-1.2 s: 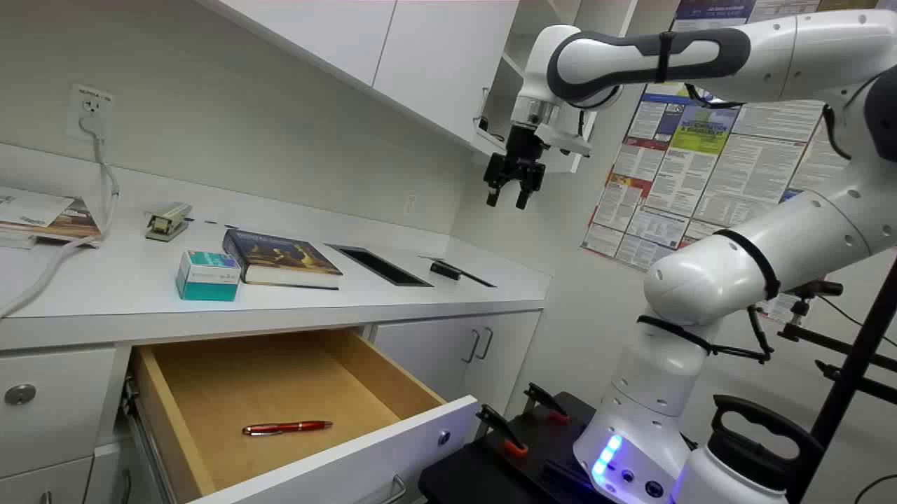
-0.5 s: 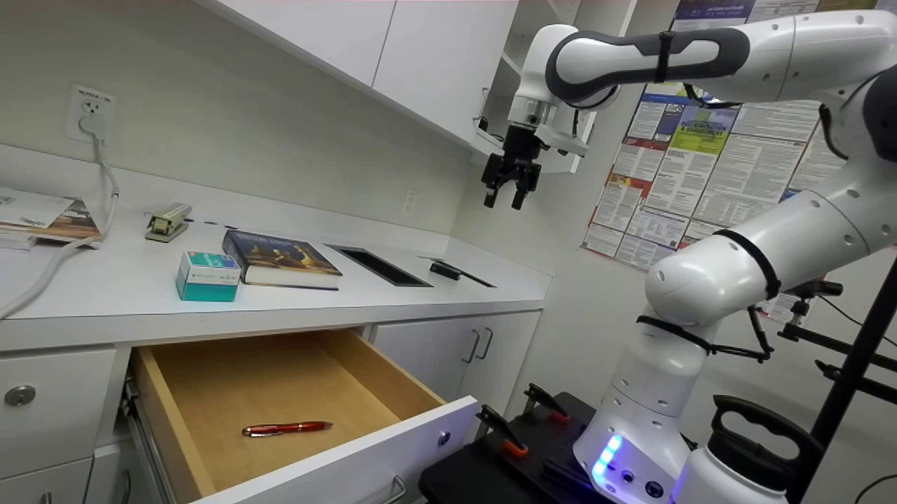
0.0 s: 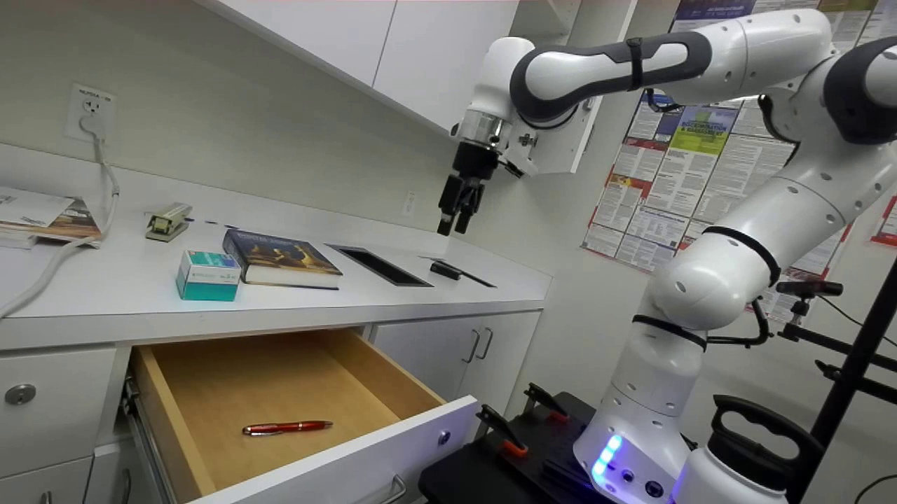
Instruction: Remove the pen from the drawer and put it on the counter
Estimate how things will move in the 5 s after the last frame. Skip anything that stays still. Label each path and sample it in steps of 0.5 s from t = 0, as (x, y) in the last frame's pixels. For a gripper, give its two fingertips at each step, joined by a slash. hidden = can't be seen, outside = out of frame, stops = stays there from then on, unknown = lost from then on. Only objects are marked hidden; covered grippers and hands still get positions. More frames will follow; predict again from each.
gripper: (457, 232)/(442, 234) (440, 248)/(428, 253) (424, 258)/(421, 268) (370, 316)/(378, 337) (326, 363)/(337, 389) (320, 367)/(330, 393) (310, 379)/(321, 410) (295, 386)/(304, 423) (284, 404)/(292, 437) (276, 420)/(278, 432) (269, 422)/(271, 429)

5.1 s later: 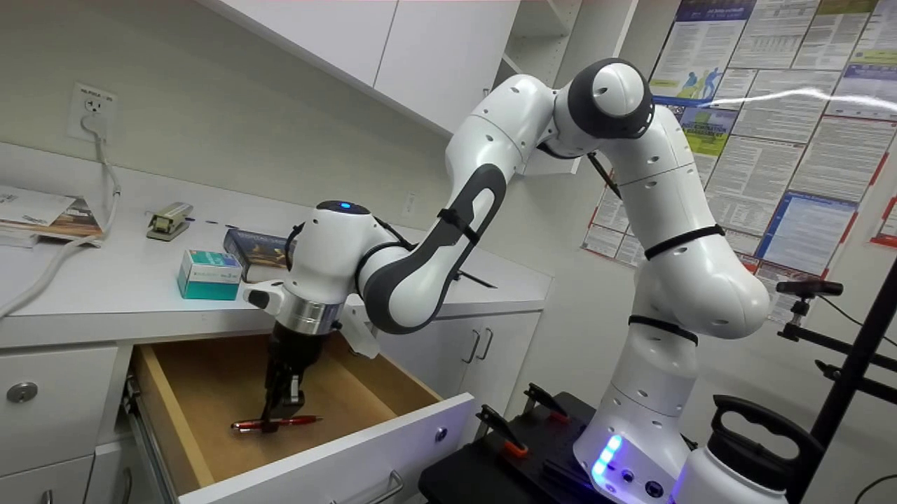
red pen: (275, 423) (281, 368) (321, 297) (357, 274) (377, 253) (393, 239) (392, 247) (390, 255) (380, 260) (371, 265) (367, 273)
gripper: (267, 421)/(269, 428) (269, 371)/(271, 378) (310, 286)/(310, 292) (352, 272)/(350, 278) (367, 248)/(363, 251) (402, 227)/(397, 228) (410, 233)/(405, 234) (393, 248)/(387, 247) (377, 257)/(372, 255) (374, 271)/(369, 270) (370, 279)/(355, 275)

